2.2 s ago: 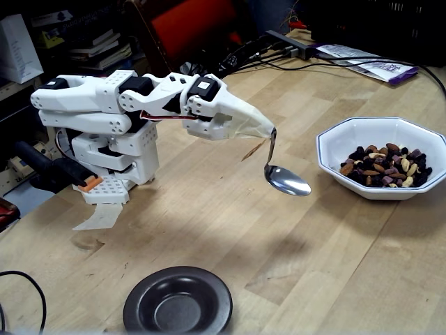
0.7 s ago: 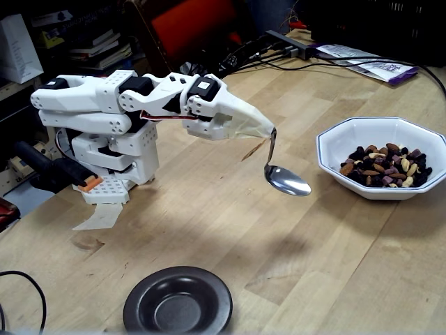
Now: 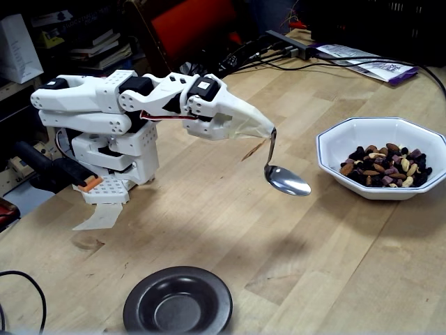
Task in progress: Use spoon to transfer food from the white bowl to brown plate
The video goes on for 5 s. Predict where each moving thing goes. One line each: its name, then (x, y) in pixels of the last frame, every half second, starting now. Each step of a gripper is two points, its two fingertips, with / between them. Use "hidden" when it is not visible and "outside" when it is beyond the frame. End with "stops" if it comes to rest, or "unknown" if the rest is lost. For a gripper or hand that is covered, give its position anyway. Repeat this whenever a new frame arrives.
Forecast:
bent metal spoon: (281, 172) (281, 172) (281, 172) (282, 170) (282, 170) (286, 158) (328, 151) (334, 159) (337, 141) (341, 147) (344, 161)
white taped robot gripper: (275, 128)/(271, 135) (275, 128)/(271, 135) (275, 128)/(271, 135) (275, 126)/(272, 134) (275, 126)/(272, 134) (279, 111)/(276, 119) (325, 102)/(321, 110) (329, 113)/(326, 121) (327, 97)/(325, 105) (333, 105)/(331, 113) (341, 121)/(339, 128)

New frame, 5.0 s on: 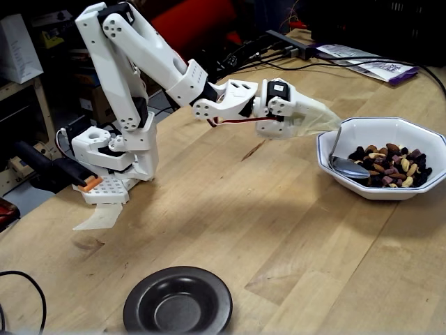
bent metal spoon: (344, 161) (351, 157) (359, 153) (366, 151) (374, 148) (371, 157) (368, 166) (372, 172) (382, 174) stops
white taped robot gripper: (341, 121)/(339, 128) (349, 116)/(347, 124) (357, 113)/(354, 120) (364, 109)/(361, 117) (371, 106)/(369, 114) (366, 113)/(364, 120) (362, 121)/(360, 127) (364, 127)/(362, 133) (373, 130)/(371, 136) (376, 129)/(374, 135) (377, 129)/(374, 134)

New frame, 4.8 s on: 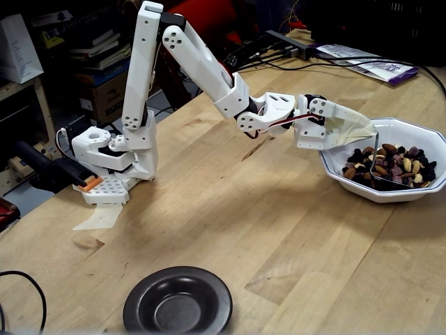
bent metal spoon: (385, 174) (383, 174) (380, 167) (379, 163) (375, 153) (374, 150) (372, 148) (369, 144) (367, 143) (364, 144) (367, 137)
white bowl of trail mix: (388, 160) (388, 160) (385, 159) (385, 158) (384, 155) (384, 153) (385, 151) stops
purple and dark dried fruit pieces: (397, 175) (396, 175) (394, 170) (392, 165) (387, 156) (386, 153) (384, 151) (380, 149) (379, 148) (378, 150) (381, 144)
white taped robot gripper: (377, 129)/(375, 135) (376, 129)/(374, 134) (373, 122)/(371, 128) (372, 120)/(370, 126) (369, 112)/(367, 118) (369, 110)/(367, 116) (369, 108)/(367, 115) (369, 106)/(366, 114) (368, 106)/(365, 113) (365, 106)/(362, 114) (367, 99)/(364, 107)

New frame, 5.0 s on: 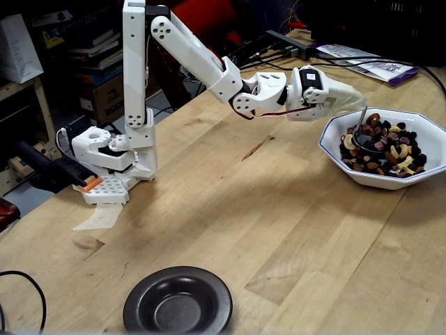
bent metal spoon: (367, 137) (375, 147) (384, 142) (392, 136) (400, 131) (402, 131) (385, 166) (364, 196) (349, 209) (334, 222) (315, 231)
purple and dark dried fruit pieces: (381, 144) (388, 157) (398, 152) (408, 146) (418, 142) (422, 143) (402, 179) (380, 211) (364, 225) (348, 239) (329, 249)
white taped robot gripper: (367, 99)/(364, 107) (374, 110)/(371, 117) (378, 101)/(376, 109) (383, 93)/(381, 101) (386, 85)/(384, 93) (386, 83)/(384, 92) (374, 115)/(369, 124) (357, 143)/(352, 153) (344, 156)/(338, 166) (330, 169)/(325, 178) (312, 177)/(306, 186)

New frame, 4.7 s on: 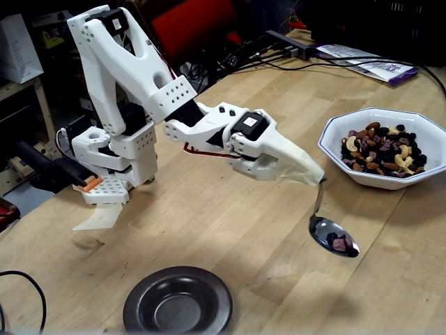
bent metal spoon: (328, 227) (307, 234) (286, 241) (262, 247) (238, 253) (227, 248) (225, 236) (224, 232) (224, 232) (229, 230) (215, 214)
purple and dark dried fruit pieces: (341, 244) (321, 252) (300, 260) (274, 267) (249, 275) (237, 271) (236, 258) (236, 254) (236, 255) (242, 251) (223, 234)
white taped robot gripper: (325, 174)/(319, 184) (303, 179)/(297, 188) (281, 184)/(274, 192) (256, 187)/(249, 195) (231, 191)/(223, 199) (219, 184)/(211, 192) (215, 170)/(207, 178) (214, 166)/(206, 173) (215, 166)/(206, 174) (215, 166)/(207, 174) (199, 150)/(191, 158)

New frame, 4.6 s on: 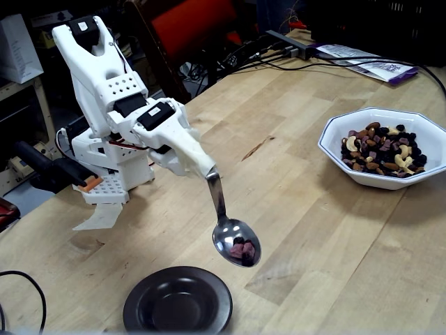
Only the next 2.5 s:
bent metal spoon: (231, 229) (211, 210) (191, 192) (176, 182) (179, 204) (180, 217)
purple and dark dried fruit pieces: (243, 251) (218, 230) (193, 210) (174, 197) (177, 218) (178, 230)
white taped robot gripper: (215, 165)/(207, 174) (195, 146)/(187, 155) (175, 127)/(167, 135) (160, 116)/(152, 124) (164, 137)/(155, 145) (166, 149)/(157, 158)

